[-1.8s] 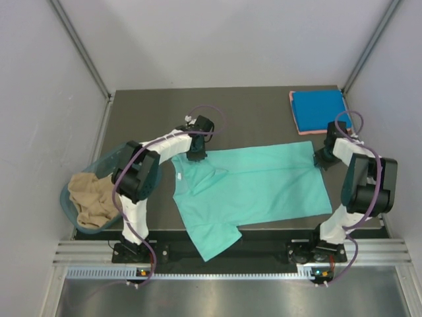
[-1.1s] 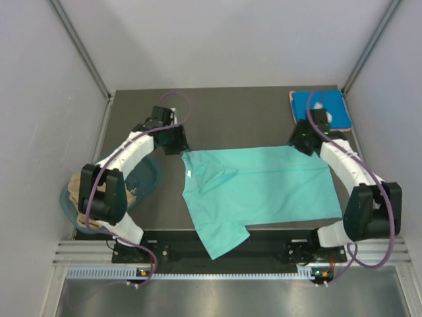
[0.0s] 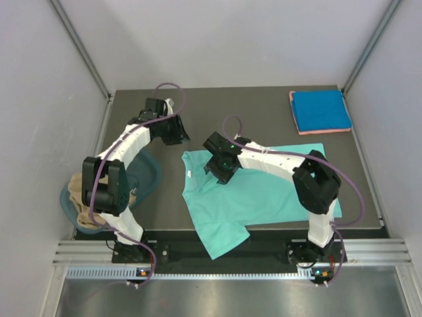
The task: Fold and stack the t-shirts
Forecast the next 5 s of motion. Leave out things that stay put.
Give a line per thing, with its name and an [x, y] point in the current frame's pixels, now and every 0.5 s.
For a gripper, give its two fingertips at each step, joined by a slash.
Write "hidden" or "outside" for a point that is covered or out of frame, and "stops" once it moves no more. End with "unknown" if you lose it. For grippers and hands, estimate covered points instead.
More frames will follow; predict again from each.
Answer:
robot's left gripper: [183, 142]/[189, 140] [173, 146]/[180, 143] [173, 148]/[179, 145] [172, 150]/[179, 147] [179, 149]/[183, 147] [194, 151]/[198, 149] [189, 159]/[194, 158] [187, 161]/[192, 159] [187, 158]/[193, 157] [185, 159]/[190, 157] [182, 157]/[187, 155]
robot's right gripper: [208, 174]/[217, 181] [207, 181]/[214, 187] [216, 188]/[216, 188] [219, 190]/[219, 190] [221, 191]/[221, 191] [223, 187]/[225, 188] [230, 168]/[232, 169] [246, 179]/[247, 179] [233, 172]/[235, 173] [240, 183]/[241, 183] [242, 175]/[244, 176]

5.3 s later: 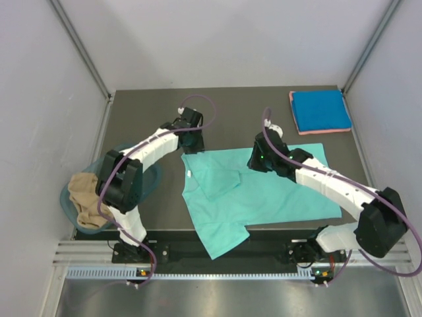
turquoise t-shirt: [256, 190] [256, 190] [256, 190] [256, 190] [256, 190] [256, 190] [256, 190] [256, 190] [256, 187] [254, 182] [253, 180]
robot's left gripper: [197, 152]/[202, 151] [197, 153]/[202, 152] [191, 143]/[197, 142] [188, 150]/[197, 151] [183, 148]/[191, 150] [184, 151]/[191, 153] [185, 154]/[189, 155] [187, 155]/[187, 155] [186, 151]/[186, 151] [188, 144]/[188, 144] [184, 139]/[191, 140]
robot's right gripper: [249, 163]/[252, 164] [267, 160]/[269, 160] [284, 157]/[286, 158] [281, 152]/[283, 153] [284, 151]/[286, 152] [308, 144]/[310, 147] [318, 145]/[320, 148] [320, 145]/[323, 147] [322, 147]/[322, 147] [321, 139]/[321, 139] [322, 129]/[326, 134]

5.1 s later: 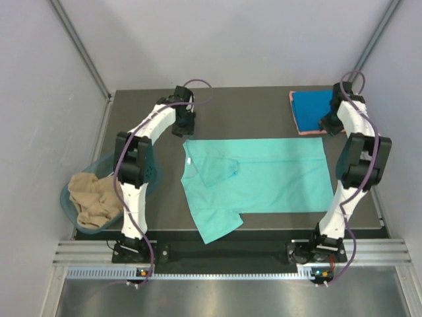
robot's left gripper: [183, 137]/[191, 137] [205, 171]/[215, 176] [199, 207]/[209, 214] [203, 215]/[214, 222] [199, 223]/[209, 229] [197, 229]/[208, 237] [199, 232]/[210, 241] [199, 234]/[209, 239] [199, 236]/[208, 237] [198, 238]/[206, 238] [199, 238]/[205, 238]
robot's right gripper: [323, 132]/[328, 137] [323, 187]/[328, 194] [323, 204]/[328, 212] [337, 203]/[341, 212] [334, 209]/[338, 217] [337, 210]/[339, 213] [333, 211]/[336, 216] stops

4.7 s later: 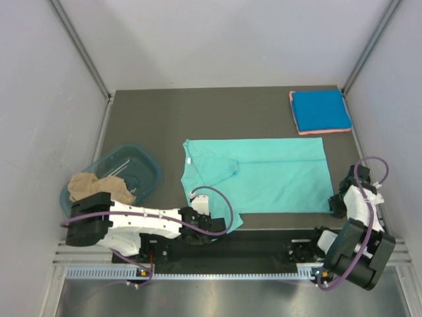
turquoise t-shirt: [253, 180] [253, 180] [254, 179] [255, 174] [256, 169] [256, 167] [256, 166] stops
robot's left gripper: [199, 237]/[205, 237] [204, 236]/[204, 236] [206, 220]/[206, 220] [192, 193]/[192, 193] [190, 175]/[190, 175] [192, 164]/[192, 164] [191, 158]/[191, 158] [193, 151]/[193, 151] [194, 148]/[194, 148] stops
robot's right gripper: [334, 211]/[336, 216] [334, 211]/[335, 215] [334, 211]/[334, 211] [337, 203]/[337, 203] [335, 187]/[335, 187] [329, 173]/[329, 173] [326, 167]/[326, 167] [326, 164]/[326, 164] [325, 165]/[325, 165] [325, 162]/[325, 162] [323, 160]/[323, 160]

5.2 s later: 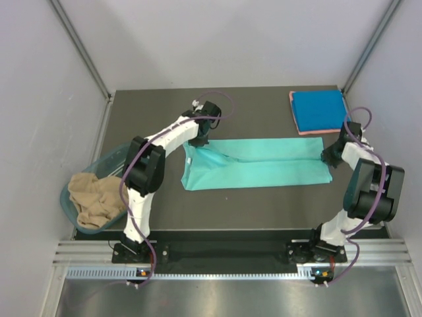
robot's left gripper: [195, 146]/[195, 146] [197, 137]/[199, 138] [190, 141]/[198, 141] [198, 166]/[205, 166] [187, 168]/[195, 167] [194, 189]/[197, 189] [182, 188]/[185, 188] [192, 179]/[195, 178] [195, 170]/[198, 169] [194, 154]/[198, 153] [182, 154]/[192, 153]
robot's right gripper: [323, 160]/[324, 161] [326, 159]/[328, 163] [296, 148]/[301, 152] [231, 159]/[233, 160] [228, 164]/[229, 164] [229, 158]/[230, 159] [229, 161]/[230, 161] [231, 152]/[235, 153] [236, 154]/[239, 154] [252, 140]/[261, 141] [261, 129]/[273, 131]

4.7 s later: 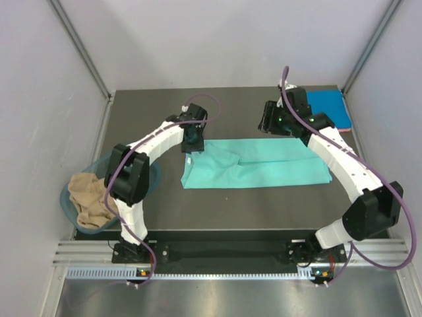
turquoise t-shirt: [256, 163] [256, 163] [256, 163] [248, 157] [241, 149] [239, 146] stops
robot's left gripper: [191, 153]/[199, 152] [179, 149]/[187, 148] [185, 144]/[189, 144] [186, 134]/[186, 134] [186, 112]/[186, 112] [190, 115]/[198, 112] [256, 146]/[264, 150] [274, 182]/[279, 189] [284, 182]/[287, 190] [291, 182]/[293, 189] [294, 189]/[294, 189]
robot's right gripper: [260, 127]/[271, 129] [261, 130]/[273, 131] [261, 131]/[273, 132] [263, 131]/[275, 133] [268, 128]/[279, 130] [273, 123]/[285, 125] [303, 121]/[315, 126] [312, 136]/[323, 140] [313, 141]/[325, 143] [312, 143]/[324, 146] [310, 143]/[322, 145]

